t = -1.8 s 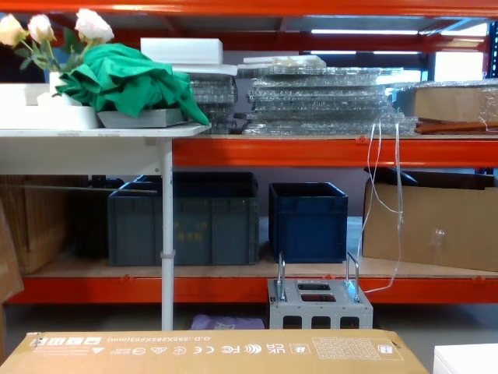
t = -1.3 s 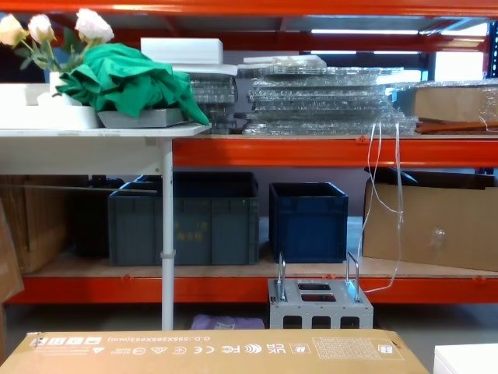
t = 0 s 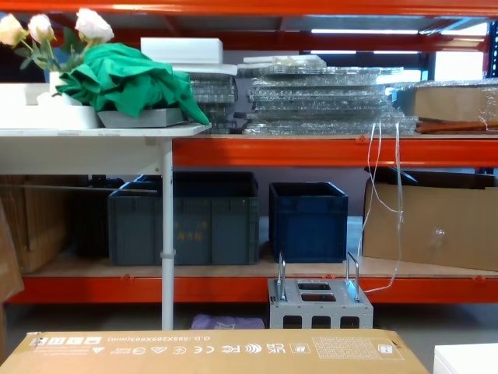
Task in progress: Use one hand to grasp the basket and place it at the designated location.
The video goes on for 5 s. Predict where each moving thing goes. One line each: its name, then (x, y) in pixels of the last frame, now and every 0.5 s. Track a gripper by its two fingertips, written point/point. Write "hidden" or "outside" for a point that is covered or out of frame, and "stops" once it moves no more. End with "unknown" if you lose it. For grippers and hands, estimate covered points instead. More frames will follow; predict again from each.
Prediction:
clear plastic basket with brown handle bar: hidden (495, 204) (478, 218) (464, 226) (444, 245) (425, 264) (407, 279) (390, 294) (374, 307) (360, 318) (345, 329)
black two-finger gripper: outside outside outside outside outside outside outside (448, 260)/(462, 278) (432, 277)/(445, 296) (404, 304)/(417, 325) (377, 331)/(389, 355)

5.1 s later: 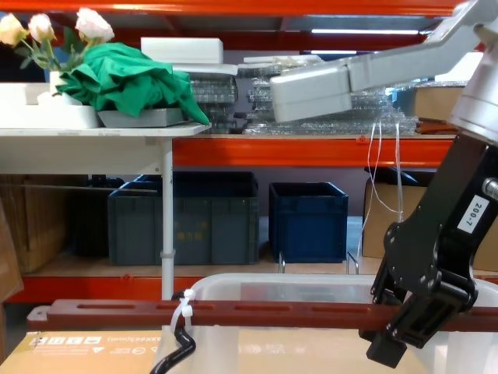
clear plastic basket with brown handle bar: (342, 331) (338, 337) (342, 349) (344, 352) (345, 355) stops
black two-finger gripper: (371, 337)/(383, 361) (373, 348)/(384, 372) (381, 372)/(395, 372) (381, 372)/(402, 372) (380, 372)/(410, 372) (379, 359)/(417, 372) (382, 330)/(407, 369) (398, 260)/(416, 301) (413, 208)/(430, 240) (416, 190)/(433, 217) (413, 197)/(430, 226)

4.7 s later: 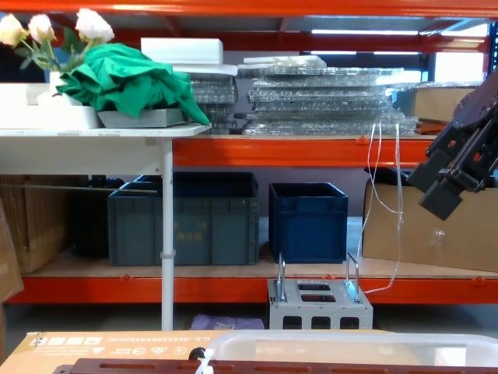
black two-finger gripper: (416, 186)/(433, 213) (411, 204)/(428, 235) (409, 240)/(430, 279) (409, 288)/(438, 341) (407, 330)/(444, 372) (404, 362)/(447, 372) (402, 372)/(441, 372) (407, 372)/(437, 372) (418, 372)/(434, 372) (419, 372)/(431, 372) (414, 365)/(426, 368)

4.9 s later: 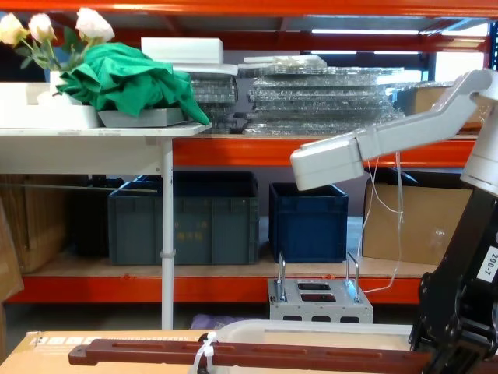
clear plastic basket with brown handle bar: (349, 352) (356, 337) (366, 313) (383, 287) (409, 251) (436, 230) (456, 214) (472, 200) (488, 187) hidden hidden
black two-finger gripper: (416, 372)/(429, 372) (405, 329)/(414, 344) (409, 263)/(413, 277) (424, 222)/(425, 224) (448, 171)/(449, 174) outside outside outside outside outside outside

